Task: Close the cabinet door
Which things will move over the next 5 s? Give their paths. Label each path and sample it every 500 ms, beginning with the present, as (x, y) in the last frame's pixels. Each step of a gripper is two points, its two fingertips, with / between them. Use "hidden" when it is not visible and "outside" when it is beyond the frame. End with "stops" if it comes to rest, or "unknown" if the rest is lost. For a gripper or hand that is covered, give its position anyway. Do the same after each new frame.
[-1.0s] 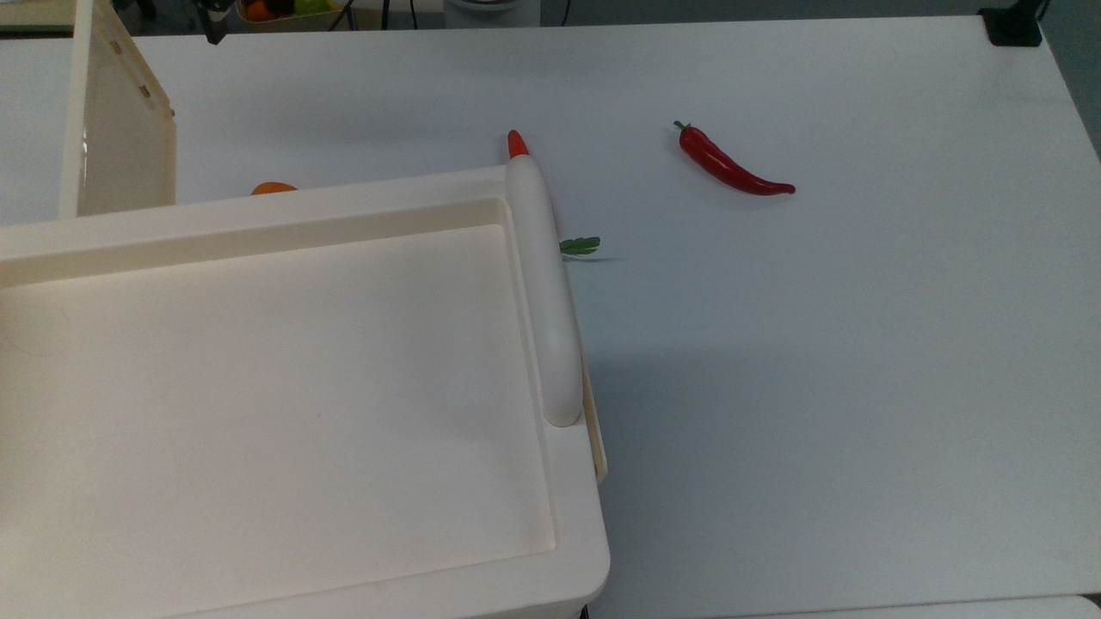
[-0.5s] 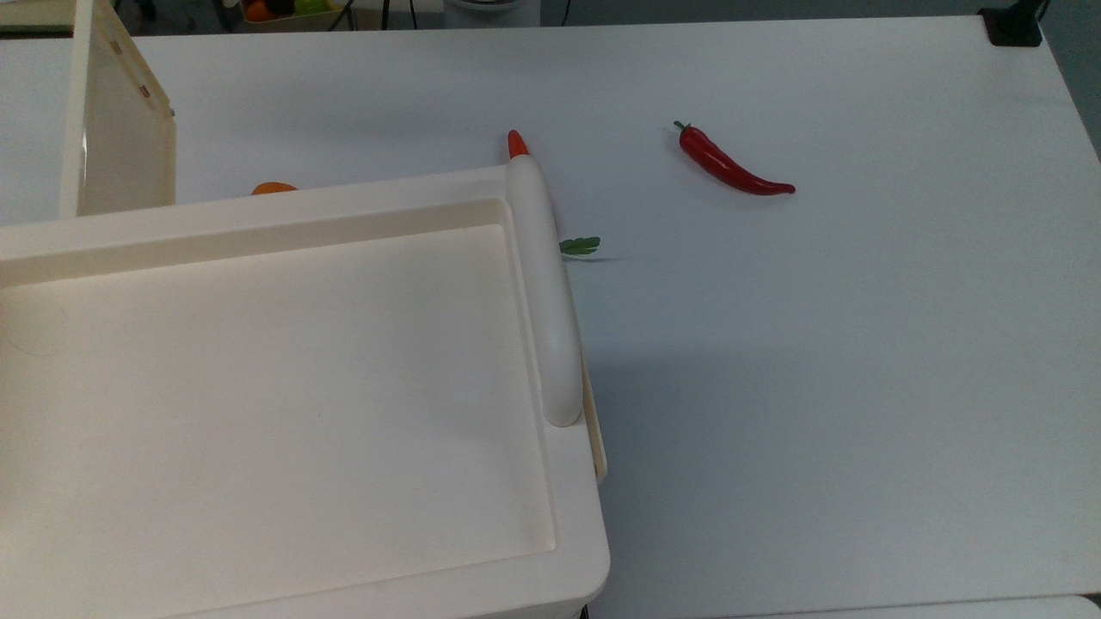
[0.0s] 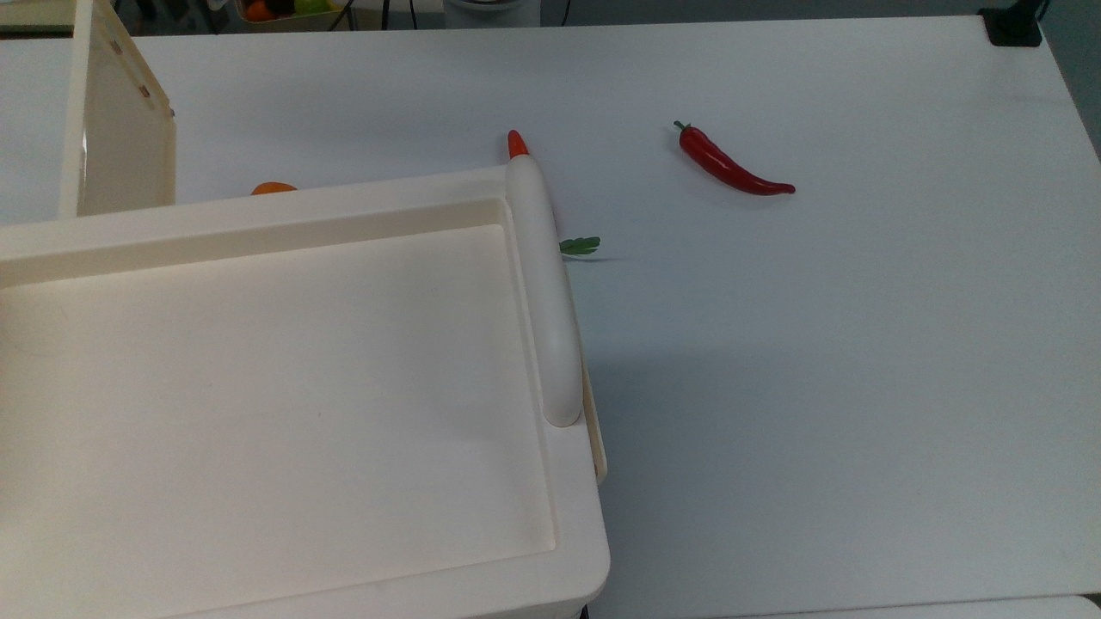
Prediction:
cream plastic cabinet door: (124, 182) (124, 182) (124, 182) (124, 182) (124, 182) (124, 182) (124, 182) (129, 182) (149, 179) (155, 179) (164, 179)
black two-finger gripper: outside outside outside outside outside outside (53, 24)/(63, 24) (35, 66)/(48, 65) (55, 82)/(69, 80) (82, 93)/(94, 91) (94, 99)/(106, 97)

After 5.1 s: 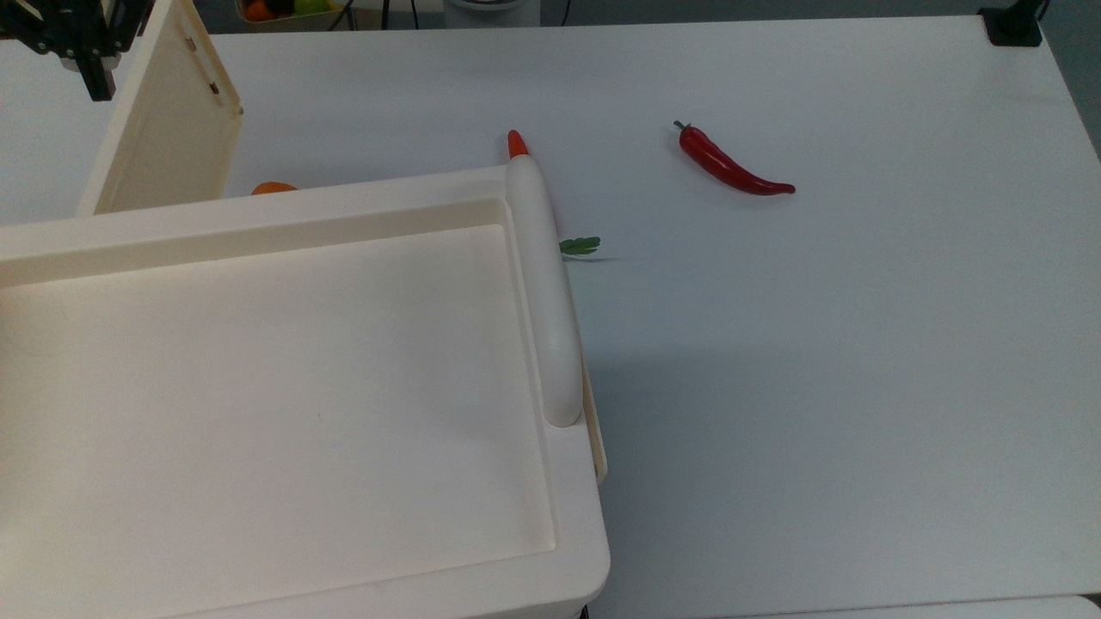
cream plastic cabinet door: (167, 179) (174, 179) (190, 179) (216, 193) (274, 224) (301, 266) (308, 298) hidden hidden hidden hidden
black two-finger gripper: (96, 100)/(108, 98) (115, 107)/(126, 104) (139, 110)/(153, 105) (195, 112)/(218, 104) (305, 125)/(335, 113) (369, 181)/(410, 172) (357, 212)/(393, 206) (373, 225)/(408, 219) (358, 167)/(395, 164) (294, 65)/(360, 71) (269, 14)/(370, 29)

